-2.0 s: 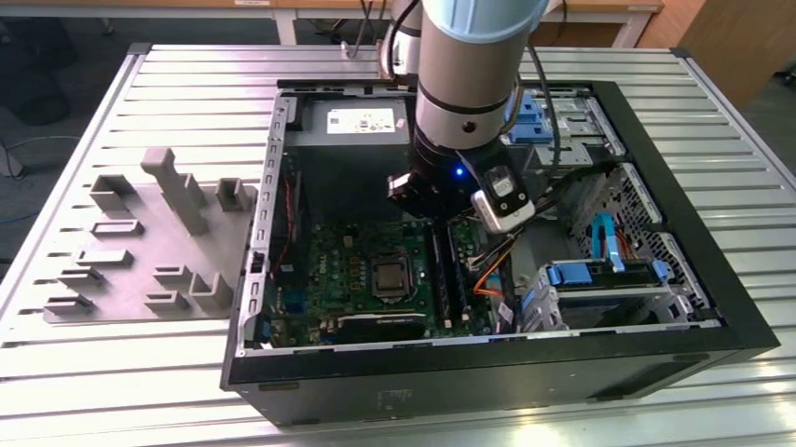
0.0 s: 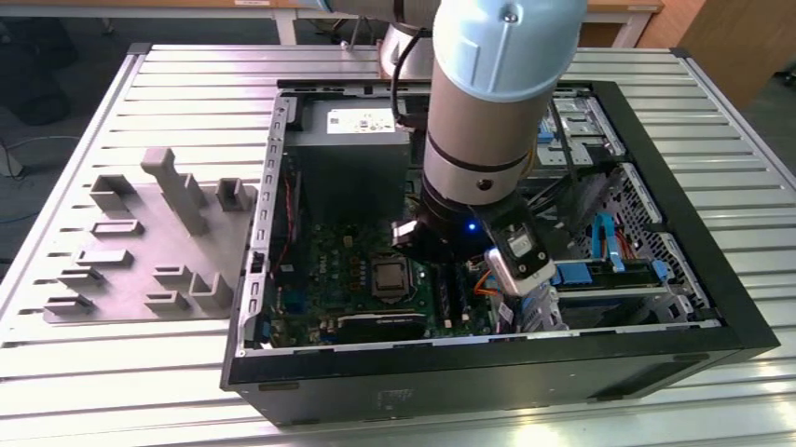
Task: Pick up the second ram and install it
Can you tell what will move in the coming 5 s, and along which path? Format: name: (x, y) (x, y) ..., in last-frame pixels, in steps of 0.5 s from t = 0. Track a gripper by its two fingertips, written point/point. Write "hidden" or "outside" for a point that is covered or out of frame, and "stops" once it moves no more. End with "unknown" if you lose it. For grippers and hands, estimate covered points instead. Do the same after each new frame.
gripper: (447, 287)/(446, 287) (447, 290)/(447, 290) (448, 294)/(447, 294) (449, 300)/(449, 300) (449, 305)/(449, 305) stops

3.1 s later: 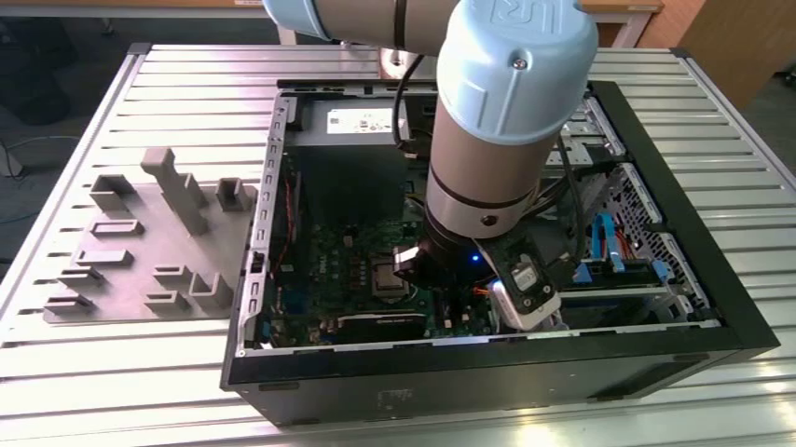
gripper: (449, 309)/(448, 309) (449, 310)/(448, 310) (449, 310)/(448, 310) (448, 311)/(448, 311) (449, 311)/(448, 311) (450, 307)/(449, 307) (451, 303)/(450, 303) (450, 299)/(450, 299) (448, 286)/(447, 286) (446, 273)/(445, 273) (446, 270)/(446, 270)

